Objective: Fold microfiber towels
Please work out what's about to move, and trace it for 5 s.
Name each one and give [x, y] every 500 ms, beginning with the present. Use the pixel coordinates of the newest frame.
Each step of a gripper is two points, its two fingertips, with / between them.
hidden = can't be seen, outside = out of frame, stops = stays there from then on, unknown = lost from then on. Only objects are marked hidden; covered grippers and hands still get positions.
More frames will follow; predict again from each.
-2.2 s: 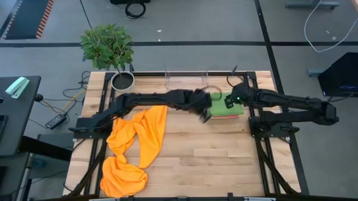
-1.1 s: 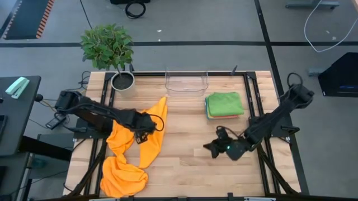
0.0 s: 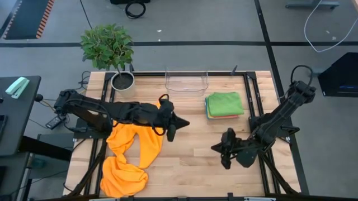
orange microfiber towel: [151, 132] [151, 132] [151, 132] [154, 134] [170, 141] [195, 155] [189, 155] stops
robot's left gripper: [189, 125]/[189, 125] [157, 134]/[160, 139] [148, 160]/[146, 169] [148, 159]/[148, 163] [187, 149]/[187, 149] [174, 140]/[174, 140] [171, 160]/[172, 161] [170, 155]/[170, 163] [192, 161]/[189, 169] [186, 154]/[184, 160] [184, 157]/[184, 160]
robot's right gripper: [211, 149]/[212, 148] [212, 146]/[212, 146] [203, 156]/[203, 155] [200, 161]/[200, 161] [212, 164]/[212, 163] [214, 153]/[214, 153] [207, 164]/[207, 163] [211, 173]/[213, 169] [213, 171]/[215, 168] [213, 170]/[215, 168] [210, 169]/[212, 165]

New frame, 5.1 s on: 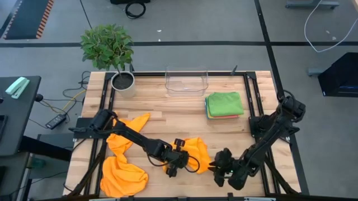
robot's left gripper: [184, 159]/[184, 159] [190, 160]/[190, 161] [189, 162]/[189, 162] [189, 161]/[189, 162] [190, 159]/[190, 160] [191, 154]/[191, 155] [191, 154]/[191, 155] [191, 154]/[191, 155] [192, 154]/[192, 155] [192, 152]/[192, 153] [193, 148]/[193, 149]
robot's right gripper: [208, 168]/[210, 165] [199, 169]/[199, 164] [204, 165]/[203, 161] [209, 161]/[210, 153] [208, 161]/[208, 154] [206, 160]/[206, 153] [202, 155]/[203, 149] [201, 157]/[201, 156] [194, 155]/[195, 149] [197, 154]/[199, 148] [199, 148]/[201, 143]

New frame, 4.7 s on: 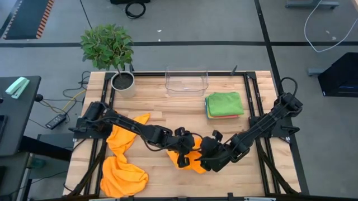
orange microfiber towel: [191, 155] [191, 155] [191, 155] [191, 155] [192, 155] [193, 155] [193, 156] [193, 156] [195, 155] [195, 150] [195, 136]
robot's left gripper: [193, 149]/[193, 150] [193, 148]/[193, 148] [193, 148]/[193, 149] [192, 149]/[192, 149] [183, 154]/[182, 164] [187, 171]/[184, 178] [186, 168]/[185, 173] [183, 170]/[182, 173] [182, 168]/[182, 168] [169, 147]/[169, 147] [170, 115]/[170, 115]
robot's right gripper: [199, 152]/[201, 147] [199, 147]/[201, 142] [203, 146]/[205, 142] [205, 145]/[205, 145] [210, 147]/[210, 147] [212, 149]/[212, 149] [211, 149]/[211, 149] [211, 149]/[211, 149] [216, 151]/[216, 151] [233, 155]/[233, 155] [234, 120]/[234, 120]

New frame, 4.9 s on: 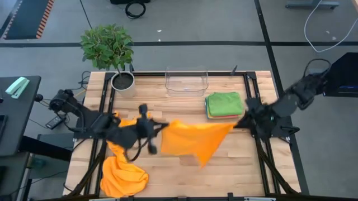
orange microfiber towel: [196, 139] [192, 126] [184, 155] [190, 151] [191, 145] [187, 135] [182, 142] [178, 155] [177, 151] stops
robot's left gripper: [169, 124]/[169, 124] [171, 132]/[171, 132] [162, 166]/[162, 166] [172, 165]/[172, 165] [186, 114]/[186, 115] [178, 115]/[178, 115] [160, 162]/[160, 162] [156, 159]/[156, 159] [155, 142]/[155, 142] [155, 137]/[155, 137] [154, 135]/[157, 137]
robot's right gripper: [233, 129]/[233, 129] [230, 144]/[230, 143] [212, 185]/[212, 184] [210, 170]/[210, 170] [224, 112]/[224, 112] [216, 127]/[216, 127] [212, 182]/[212, 182] [205, 170]/[205, 170] [203, 145]/[203, 145] [202, 139]/[202, 139] [201, 136]/[204, 133]

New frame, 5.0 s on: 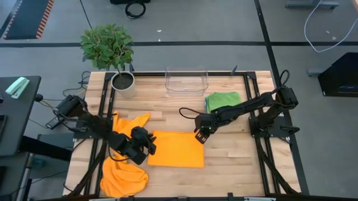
orange microfiber towel: [177, 149] [177, 149] [178, 151] [183, 154] [189, 155] [195, 157] stops
robot's left gripper: [154, 135]/[157, 137] [157, 141]/[158, 142] [159, 138]/[159, 138] [170, 153]/[170, 153] [179, 148]/[179, 149] [173, 161]/[173, 161] [186, 163]/[186, 163] [174, 171]/[170, 176] [173, 168]/[168, 174] [174, 165]/[171, 170] [174, 165]/[171, 170]
robot's right gripper: [201, 136]/[204, 133] [201, 155]/[204, 153] [200, 166]/[200, 166] [220, 152]/[220, 152] [207, 155]/[207, 155] [212, 155]/[213, 155] [211, 149]/[211, 149] [208, 182]/[208, 182] [203, 187]/[203, 187] [203, 192]/[203, 187] [197, 194]/[196, 186]

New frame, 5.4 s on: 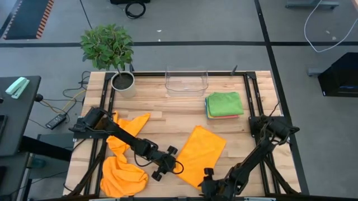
orange microfiber towel: [197, 156] [197, 157] [198, 158] [198, 159] [197, 162] [193, 161] [192, 156] [193, 153] stops
robot's left gripper: [174, 167]/[172, 171] [173, 168]/[172, 170] [173, 169]/[172, 170] [174, 170]/[174, 170] [176, 174]/[176, 175] [178, 167]/[178, 168] [177, 149]/[177, 149] [179, 144]/[179, 144] [180, 138]/[181, 141] [183, 135]/[184, 137] [181, 141]/[181, 141]
robot's right gripper: [199, 195]/[198, 186] [201, 195]/[200, 187] [203, 194]/[202, 186] [203, 190]/[203, 187] [206, 191]/[206, 191] [212, 166]/[212, 166] [210, 152]/[210, 152] [208, 147]/[208, 146] [209, 143]/[213, 141] [206, 152]/[210, 150] [206, 164]/[206, 163]

